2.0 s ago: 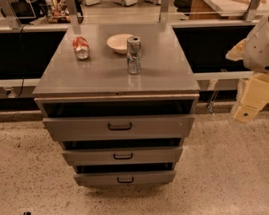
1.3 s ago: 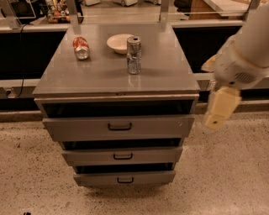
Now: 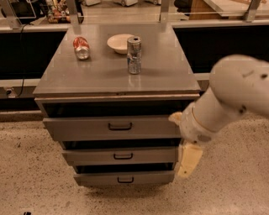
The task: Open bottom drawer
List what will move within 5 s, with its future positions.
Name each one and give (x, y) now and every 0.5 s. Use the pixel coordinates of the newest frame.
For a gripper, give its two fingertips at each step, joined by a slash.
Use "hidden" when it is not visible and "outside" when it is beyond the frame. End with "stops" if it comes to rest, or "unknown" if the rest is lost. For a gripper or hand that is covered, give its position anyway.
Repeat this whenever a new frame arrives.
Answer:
robot gripper with yellow fingers: (169, 118)/(180, 178) (168, 134)/(177, 192) (166, 150)/(174, 206) (162, 162)/(168, 213) (153, 166)/(158, 213) (151, 166)/(155, 213) (145, 167)/(147, 213) (142, 169)/(143, 213) (142, 171)/(145, 213) (141, 174)/(146, 213) (143, 173)/(148, 211)

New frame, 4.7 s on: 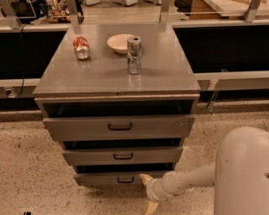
grey drawer with black handle: (125, 175) (125, 175) (125, 175) (125, 175) (125, 175) (125, 176) (125, 182) (125, 186) stops
robot gripper with yellow fingers: (140, 175)/(146, 213) (144, 171)/(150, 210) (149, 167)/(152, 202) (152, 164)/(153, 195) (152, 165)/(152, 189) (151, 172)/(151, 189) (151, 184)/(151, 193) (151, 190)/(153, 206) (152, 188)/(157, 212) (152, 184)/(159, 213) (149, 181)/(153, 206)

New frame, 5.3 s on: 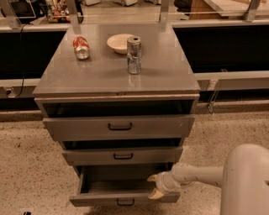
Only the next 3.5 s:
grey drawer with black handle: (125, 186) (125, 186) (125, 186) (125, 186) (125, 186) (125, 188) (125, 191) (124, 193)
robot gripper with yellow fingers: (148, 180)/(149, 198) (148, 180)/(149, 186) (148, 181)/(149, 183) (149, 182)/(149, 185) (151, 186)/(151, 188) (154, 191)/(154, 194) (153, 199)/(153, 202) (153, 207)/(154, 210)

